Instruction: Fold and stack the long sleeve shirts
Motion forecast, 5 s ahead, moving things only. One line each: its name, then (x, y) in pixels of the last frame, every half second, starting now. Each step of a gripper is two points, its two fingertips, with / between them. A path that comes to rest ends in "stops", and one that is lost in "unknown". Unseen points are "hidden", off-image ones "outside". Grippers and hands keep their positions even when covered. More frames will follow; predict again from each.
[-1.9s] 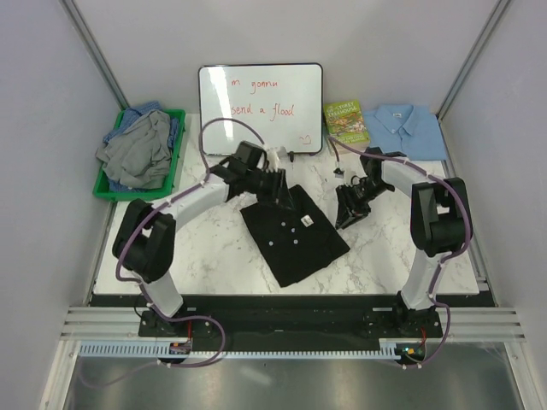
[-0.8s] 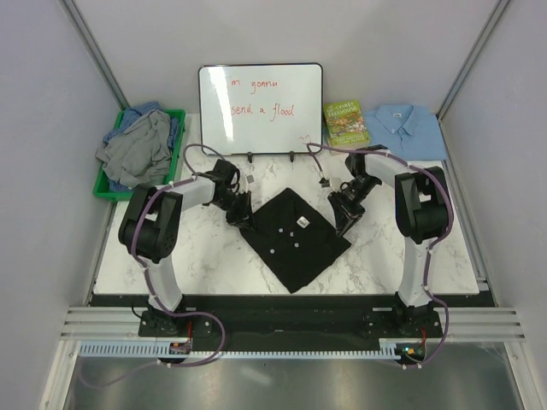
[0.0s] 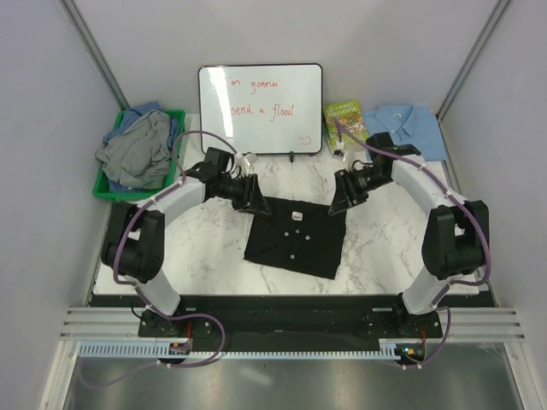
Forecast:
robot's left gripper: (266, 213)/(271, 212) (252, 222)/(255, 221) (251, 218)/(252, 218) (251, 222)/(251, 222) (252, 222)/(255, 220) (255, 223)/(258, 221) (261, 224)/(264, 222) (263, 225)/(263, 225) stops
robot's right gripper: (329, 212)/(334, 210) (324, 235)/(329, 235) (318, 203)/(324, 200) (313, 207)/(318, 205) (282, 214)/(286, 211) (285, 218)/(290, 216) (286, 219)/(290, 216) (300, 211)/(308, 208) (350, 227)/(352, 227) (345, 230)/(345, 230) (340, 233)/(341, 233)

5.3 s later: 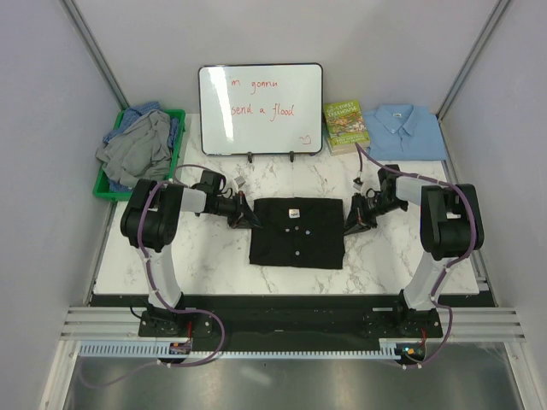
robot's left gripper: (263, 227)/(263, 227) (263, 227)/(263, 227) (259, 228)/(259, 228) (256, 228)/(257, 227) (250, 217)/(255, 216) (260, 222)/(264, 221) (290, 216)/(294, 225) (325, 271)/(322, 283) (334, 265)/(333, 271) (337, 256)/(337, 256) (338, 253)/(337, 261)
robot's right gripper: (341, 233)/(341, 234) (339, 234)/(340, 235) (339, 236)/(340, 236) (338, 235)/(340, 236) (346, 216)/(353, 215) (330, 223)/(335, 223) (344, 212)/(354, 215) (349, 233)/(360, 247) (349, 234)/(361, 251) (348, 236)/(359, 254) (345, 232)/(354, 251)

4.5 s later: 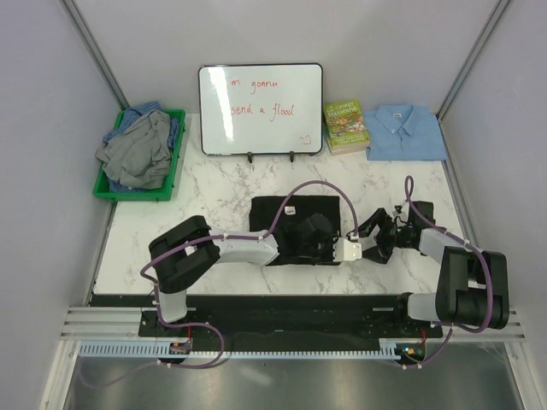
black folded shirt: (295, 230) (295, 230) (295, 230) (294, 228) (294, 227) (296, 227) (319, 213) (358, 190) (385, 168) (399, 147) (400, 128)
robot's left gripper: (337, 253)/(337, 253) (338, 253)/(338, 261) (334, 261)/(334, 261) (335, 256)/(335, 256) (336, 252)/(336, 252) (336, 249)/(336, 249) (318, 222)/(321, 240) (290, 220)/(297, 244) (285, 219)/(293, 243) (282, 222)/(290, 246) (280, 226)/(288, 249)
robot's right gripper: (347, 235)/(358, 254) (345, 232)/(354, 251) (345, 232)/(354, 251) (337, 232)/(346, 251) (321, 223)/(328, 239) (318, 225)/(320, 229) (333, 202)/(333, 202) (385, 180)/(385, 180) (403, 155)/(403, 155) (414, 132)/(414, 132) (413, 116)/(413, 116)

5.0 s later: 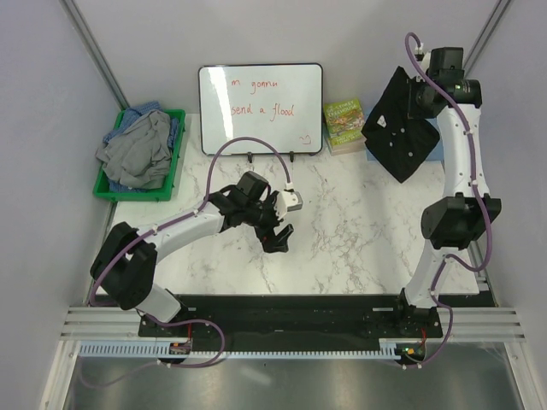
black folded shirt: (400, 126) (389, 110) (364, 111) (369, 114) (380, 115) (390, 122) (399, 121) (406, 127) stops
robot's left gripper: (280, 226)/(287, 249) (275, 231)/(283, 253) (273, 231)/(281, 253) (271, 230)/(280, 252) (272, 230)/(281, 251) (272, 229)/(282, 249) (273, 229)/(283, 248) (273, 229)/(284, 247) (270, 224)/(282, 242) (261, 223)/(274, 239) (257, 226)/(271, 242)
robot's right gripper: (411, 114)/(411, 114) (401, 100)/(401, 100) (376, 102)/(376, 102) (386, 103)/(386, 103) (401, 106)/(401, 106) (413, 118)/(413, 118) (421, 117)/(421, 117) (424, 107)/(443, 114) (426, 101)/(448, 102) (361, 127)/(369, 124) (367, 145)/(374, 143)

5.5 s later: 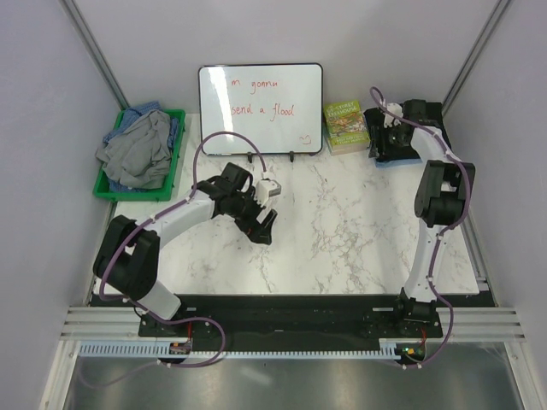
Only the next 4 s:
robot's left gripper: (257, 225)/(270, 241) (242, 168)/(260, 177) (228, 181)/(248, 188) (223, 185)/(244, 192) (222, 188)/(244, 194) (221, 189)/(242, 194) (218, 188)/(240, 194) (218, 189)/(240, 194) (216, 165)/(238, 170)
robot's right gripper: (370, 156)/(384, 153) (373, 102)/(396, 97) (372, 152)/(388, 149) (372, 122)/(381, 120) (367, 121)/(377, 120) (368, 122)/(373, 122) (370, 115)/(370, 115) (365, 111)/(371, 111) (360, 92)/(386, 87)

